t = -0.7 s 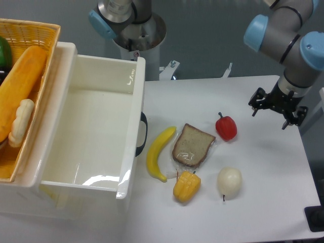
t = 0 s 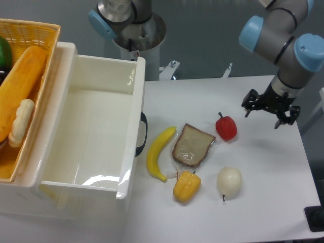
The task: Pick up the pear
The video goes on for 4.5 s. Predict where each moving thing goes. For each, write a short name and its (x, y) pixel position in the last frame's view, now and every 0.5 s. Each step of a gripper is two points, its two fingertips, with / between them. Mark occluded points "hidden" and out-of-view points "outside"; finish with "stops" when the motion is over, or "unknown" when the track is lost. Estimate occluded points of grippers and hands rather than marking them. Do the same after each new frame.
pale cream pear: (230, 182) (230, 182) (230, 182) (230, 182) (230, 182) (232, 183) (234, 183) (236, 182) (248, 165) (252, 146)
gripper: (275, 126)/(248, 116) (256, 124)/(229, 116) (258, 147)/(230, 140) (257, 160)/(229, 153) (255, 171)/(227, 166) (248, 178)/(221, 173) (245, 180)/(223, 176) (241, 177)/(232, 175) (256, 163)/(245, 161) (252, 144)/(247, 143)

